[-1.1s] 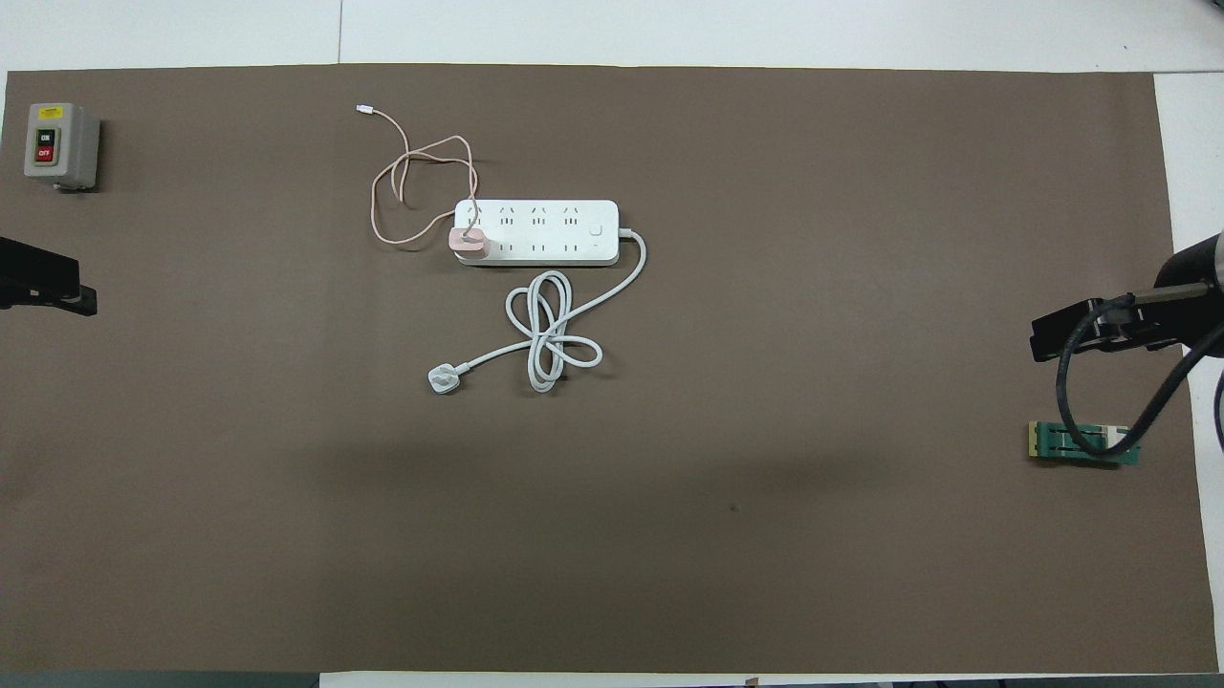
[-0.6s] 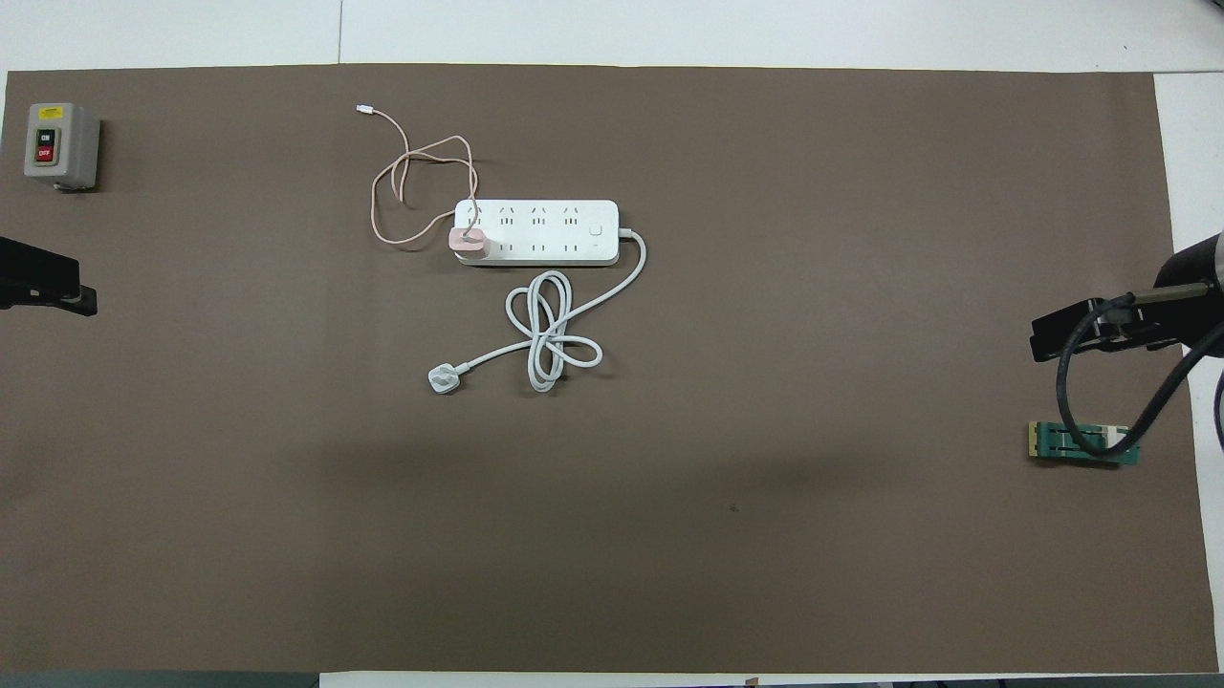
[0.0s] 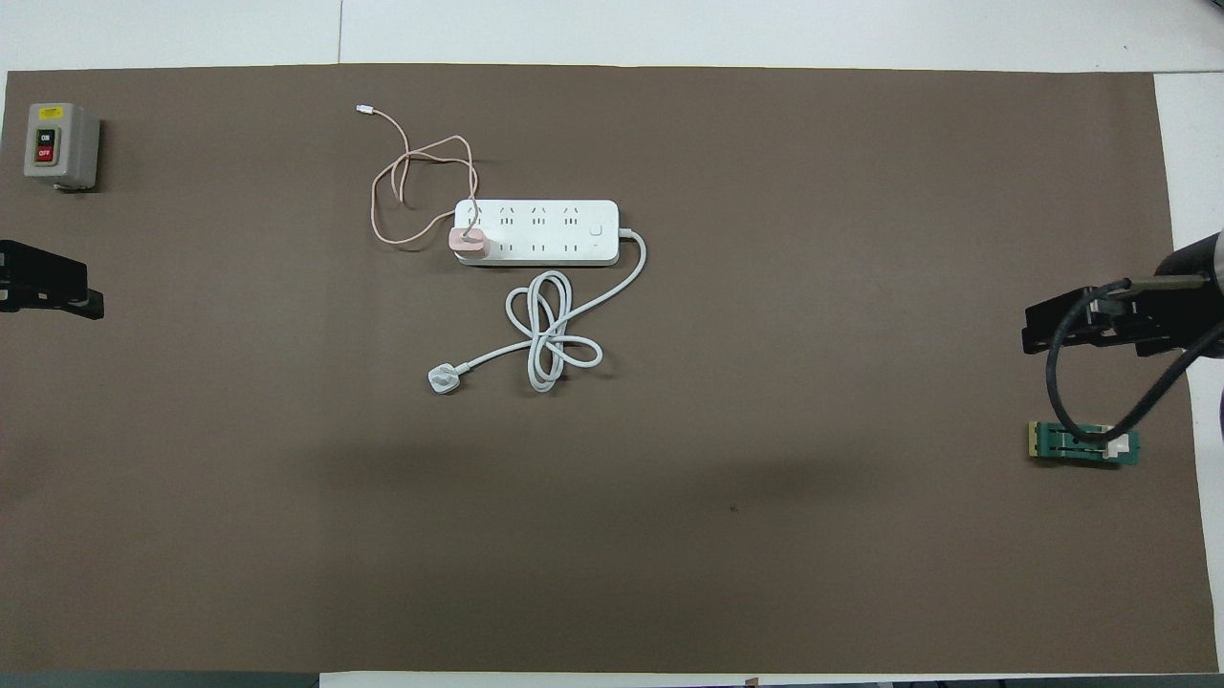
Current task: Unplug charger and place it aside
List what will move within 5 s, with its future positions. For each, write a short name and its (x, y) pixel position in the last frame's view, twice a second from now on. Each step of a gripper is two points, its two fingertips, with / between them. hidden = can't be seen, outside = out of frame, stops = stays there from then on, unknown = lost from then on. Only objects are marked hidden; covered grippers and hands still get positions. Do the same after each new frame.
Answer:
pink charger: (469, 241) (469, 241) (469, 241) (469, 241) (469, 241) (469, 241) (469, 241) (469, 241) (464, 238) (414, 225) (269, 212)
robot's left gripper: (90, 306)/outside (84, 303)/outside (222, 233)/(140, 287) (348, 173)/(322, 245) (415, 177)/(415, 246) (458, 220)/(459, 286) (466, 214)/(468, 277) (476, 235)/(476, 255) (475, 235)/(476, 255) (428, 207)/(428, 228) (276, 203)/(271, 228)
robot's right gripper: (1138, 343)/(1031, 340) (903, 352)/(834, 294) (705, 328)/(677, 252) (604, 282)/(607, 212) (591, 266)/(592, 202) stops

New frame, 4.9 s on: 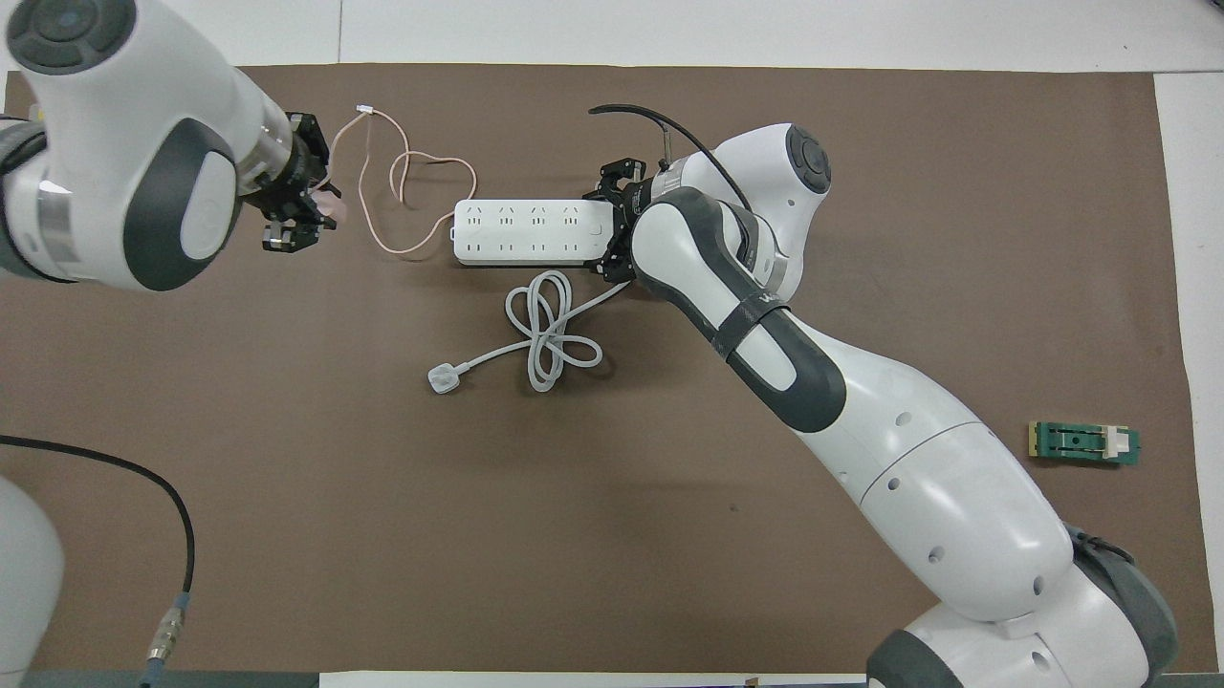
pink charger: (325, 204) (127, 230) (63, 251) (125, 267) (262, 287) stops
robot's left gripper: (324, 198)/(321, 221) (141, 223)/(129, 247) (77, 247)/(59, 267) (153, 263)/(130, 274) (166, 244)/(89, 276) (117, 273)/(20, 306) (87, 311)/outside (103, 298)/outside (120, 292)/(14, 302) (131, 292)/(27, 302) (135, 292)/(32, 302)
robot's right gripper: (591, 261)/(589, 202) (615, 237)/(613, 170) (732, 245)/(701, 170) (1002, 259)/(908, 230) (1146, 303)/(1038, 314) (1139, 325)/(1032, 335) (1142, 322)/(1035, 330) (1138, 326)/(1030, 328) stops

